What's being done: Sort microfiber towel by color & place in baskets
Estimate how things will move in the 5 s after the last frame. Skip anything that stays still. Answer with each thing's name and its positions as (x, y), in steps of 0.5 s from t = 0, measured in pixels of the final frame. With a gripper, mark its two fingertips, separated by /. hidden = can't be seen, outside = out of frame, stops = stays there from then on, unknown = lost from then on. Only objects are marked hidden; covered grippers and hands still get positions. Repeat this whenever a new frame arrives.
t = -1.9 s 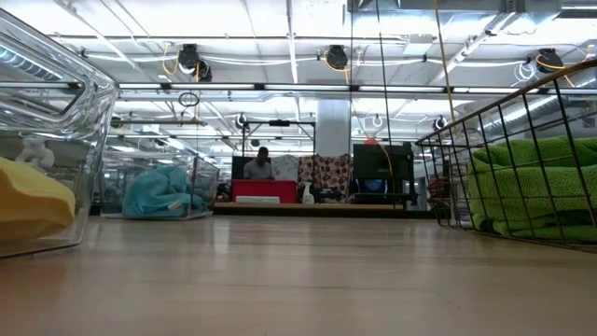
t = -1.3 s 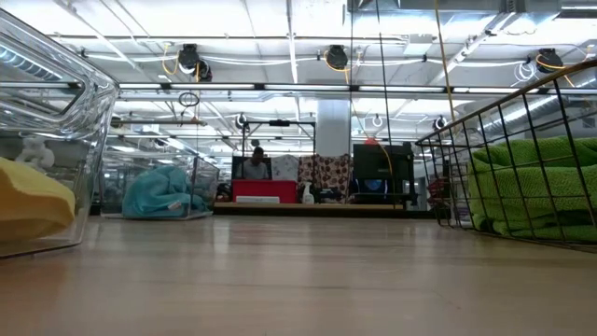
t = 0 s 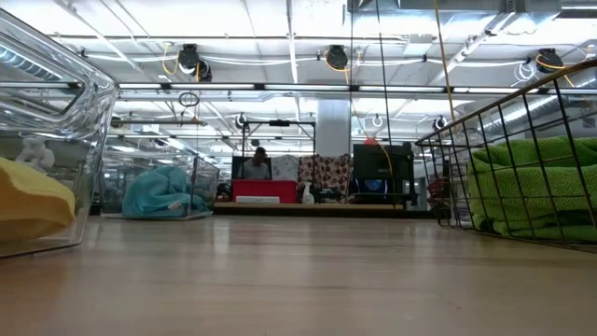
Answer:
robot's left gripper: outside outside outside outside outside (227, 51)/(227, 51) (201, 53)/(201, 53) (186, 76)/(186, 76) (168, 90)/(168, 90) (159, 95)/(159, 95) (150, 88)/(150, 88)
robot's right gripper: outside outside outside outside (369, 34)/(369, 34) (389, 58)/(389, 58) (438, 60)/(438, 60) (451, 69)/(451, 69) (471, 64)/(471, 64) (490, 59)/(490, 59) (493, 70)/(493, 70)

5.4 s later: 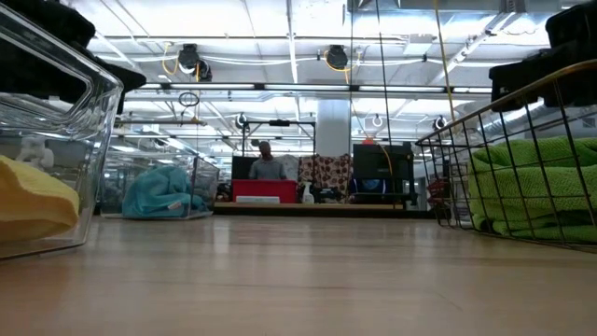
robot's right gripper: (493, 71)/(493, 71) (489, 77)/(489, 77) (489, 77)/(489, 77) (490, 74)/(489, 74) (489, 74)/(489, 74) (476, 79)/(476, 79) stops

